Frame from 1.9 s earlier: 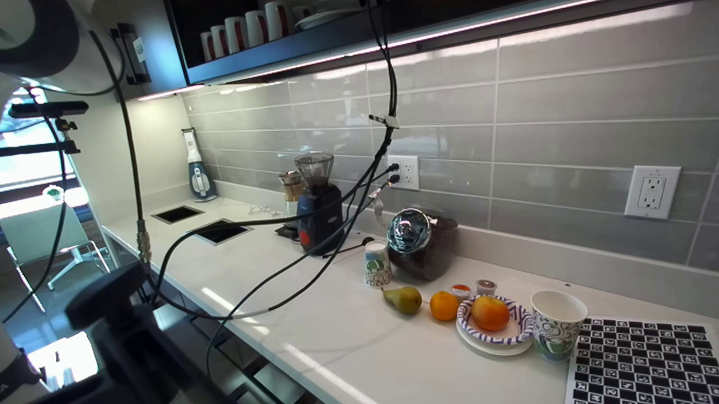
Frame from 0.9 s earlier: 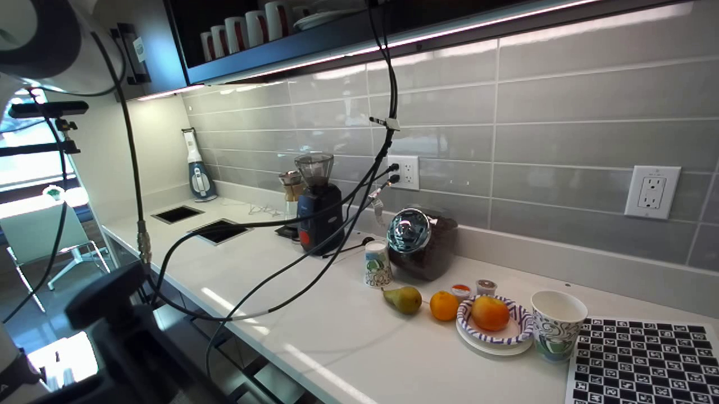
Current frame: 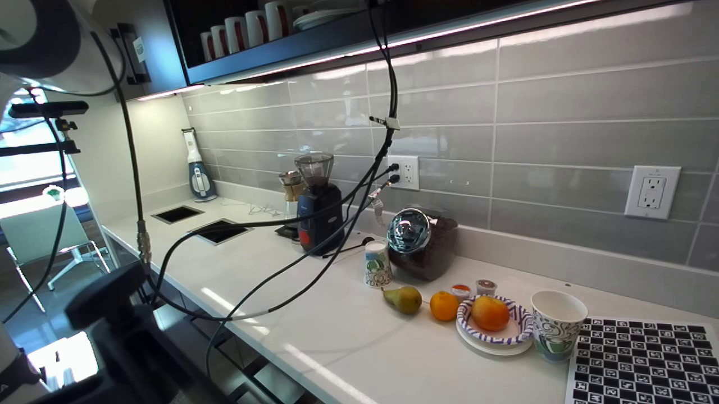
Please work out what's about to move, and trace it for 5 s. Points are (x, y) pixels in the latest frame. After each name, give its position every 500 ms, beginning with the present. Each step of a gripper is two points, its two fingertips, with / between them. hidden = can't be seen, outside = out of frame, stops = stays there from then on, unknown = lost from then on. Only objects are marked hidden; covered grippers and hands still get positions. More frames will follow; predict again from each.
white paper plate: (333, 15) (333, 14) (333, 11) (333, 9) (336, 2) (336, 0) (328, 0) hidden hidden (268, 0) (267, 0)
gripper: (375, 8)/(374, 8) (373, 5)/(373, 5) outside outside outside outside outside outside outside outside outside

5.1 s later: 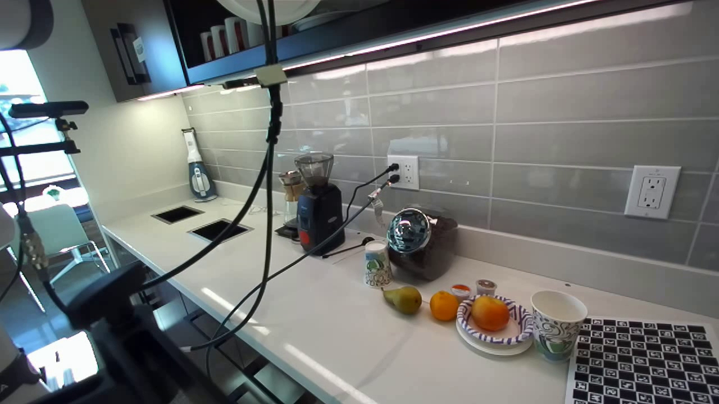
white paper plate: (266, 0) (286, 0) (310, 32) (333, 84) (339, 115) (339, 128) (337, 179) (337, 228) (335, 235) (333, 276) (337, 293)
gripper: outside outside outside (387, 58)/(387, 58) (390, 81)/(390, 81) (393, 98)/(392, 97) (388, 152)/(387, 152) (388, 197)/(387, 196) (386, 206)/(386, 205) (383, 242)/(383, 242) (384, 265)/(383, 264)

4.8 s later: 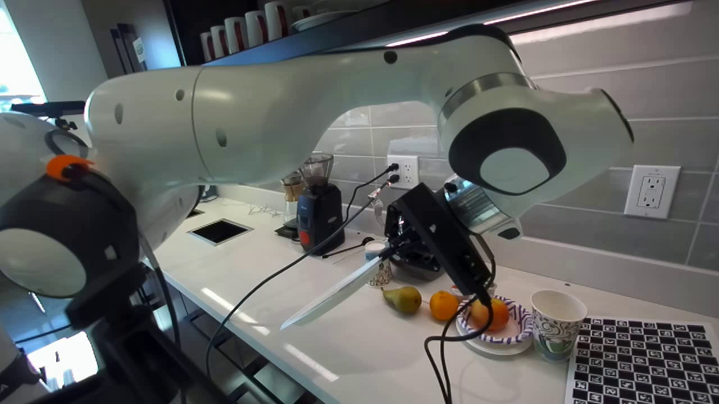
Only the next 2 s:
white paper plate: (331, 292) (345, 295) (352, 315) (359, 337) (364, 352)
gripper: (382, 260)/(381, 260) (390, 264)/(390, 263) (407, 271)/(394, 255) (431, 276)/(401, 238) (436, 262)/(408, 218)

